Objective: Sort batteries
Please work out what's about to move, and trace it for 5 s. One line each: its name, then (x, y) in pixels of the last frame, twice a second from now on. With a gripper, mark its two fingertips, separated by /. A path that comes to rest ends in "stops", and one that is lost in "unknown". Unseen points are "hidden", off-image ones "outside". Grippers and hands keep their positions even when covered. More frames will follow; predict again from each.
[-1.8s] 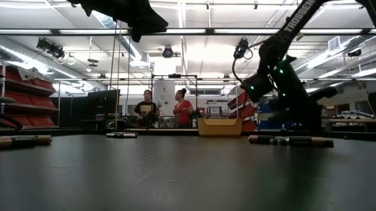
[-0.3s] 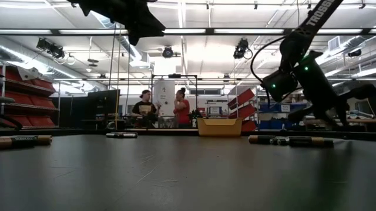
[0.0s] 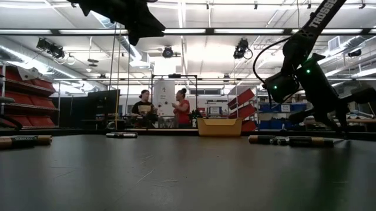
small dark battery: (333, 141) (333, 141) (336, 140) (292, 134) (298, 112) (256, 105) (230, 94) (225, 101) (216, 114) (211, 115) (205, 113)
left gripper: (166, 28)/(164, 35) (165, 29)/(164, 36) (164, 26)/(163, 33) (166, 23)/(164, 30) stops
right gripper: (340, 132)/(348, 134) (341, 138)/(347, 139) (347, 139)/(355, 140) (293, 134)/(297, 135) (295, 112)/(301, 112) (254, 106)/(259, 105) (228, 94)/(233, 96) (223, 100)/(227, 103) (216, 113)/(220, 114) (211, 115)/(215, 116) (204, 112)/(209, 113)

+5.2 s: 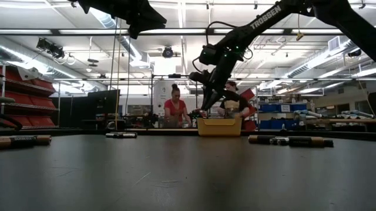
small dark battery: (202, 112) (211, 115) hidden hidden hidden hidden hidden hidden hidden hidden hidden
left gripper: (166, 21)/(165, 28) (166, 21)/(165, 28) (166, 21)/(165, 28) (164, 23)/(162, 30) (163, 25)/(161, 32) (165, 26)/(162, 33) (165, 30)/(160, 38) (120, 80)/(123, 81) (111, 96)/(115, 94) (85, 96)/(88, 94) (63, 93)/(66, 92)
right gripper: (201, 110)/(205, 111) (209, 114)/(213, 115) (216, 118)/(222, 120) (213, 88)/(220, 91) (237, 69)/(243, 76) (287, 90)/(291, 96) (300, 104)/(303, 107) (275, 90)/(278, 94) (256, 65)/(258, 73) (249, 52)/(251, 63) (245, 55)/(247, 65)

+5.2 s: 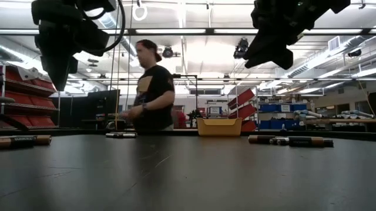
black and copper Duracell battery: (32, 140) (32, 140) (32, 140) (32, 140) (33, 140) (34, 118) (34, 102) hidden hidden hidden hidden
left gripper: (60, 91)/(63, 90) (57, 116)/(60, 113) (53, 129)/(56, 126) (50, 136)/(54, 133) (50, 144)/(54, 141) (46, 124)/(50, 121) (42, 107)/(47, 104) outside outside outside outside
right gripper: (243, 57)/(244, 67) (241, 55)/(243, 64) (240, 53)/(243, 63) (240, 53)/(243, 63) (240, 53)/(243, 63) (240, 53)/(243, 63) (240, 55)/(242, 64) (234, 52)/(236, 62) (231, 46)/(233, 57) (231, 47)/(232, 57) (229, 49)/(231, 58)

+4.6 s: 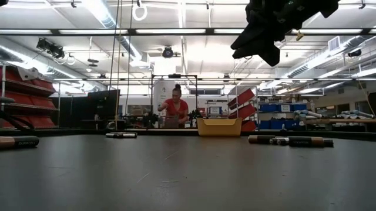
left gripper: outside outside outside (31, 132)/(26, 127) (60, 131)/(59, 126) (89, 130)/(92, 125) (107, 130)/(111, 125) (117, 131)/(121, 127) (126, 133)/(129, 130) (125, 139)/(126, 136) (127, 140)/(129, 137)
right gripper: (230, 47)/(232, 57) (229, 50)/(231, 58) (227, 47)/(229, 56) (226, 43)/(227, 53) (225, 43)/(227, 53) (225, 42)/(227, 52) (224, 44)/(227, 53) (222, 47)/(225, 55) stops

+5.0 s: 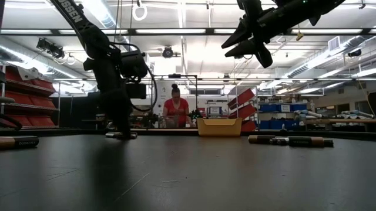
black and silver battery: (128, 135) (139, 136) (150, 137) (149, 137) (150, 137) (146, 136) stops
left gripper: (127, 140)/(129, 137) (149, 119)/(150, 117) (171, 98)/(172, 96) (147, 122)/(149, 119) (150, 130)/(154, 127) (151, 137)/(153, 135) (146, 126)/(149, 123) (147, 127)/(150, 124) (148, 131)/(152, 128) (147, 134)/(150, 132) (145, 139)/(149, 137)
right gripper: (221, 47)/(225, 56) (222, 44)/(226, 53) (224, 41)/(227, 50) (224, 43)/(228, 52) (224, 43)/(228, 52) (224, 42)/(227, 51) (224, 41)/(227, 50) stops

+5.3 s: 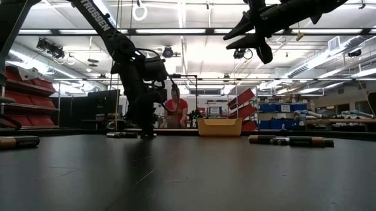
black and silver battery: (149, 136) (182, 115) (216, 94) hidden hidden hidden hidden hidden hidden hidden hidden
left gripper: (149, 139)/(151, 137) (184, 116)/(186, 114) (220, 94)/(220, 91) outside (216, 118)/(219, 115) (213, 119)/(220, 113) (221, 78)/(219, 82) (210, 56)/(214, 54) (210, 49)/(215, 45) (192, 51)/(197, 47) (167, 55)/(172, 50)
right gripper: (223, 39)/(225, 48) (221, 22)/(224, 27) (220, 5)/(222, 6) (221, 6)/(223, 8) (222, 8)/(223, 11) (222, 8)/(223, 11) (238, 11)/(240, 18) (284, 61)/(287, 64) (296, 105)/(301, 106) (292, 119)/(297, 121) (286, 127)/(292, 130)

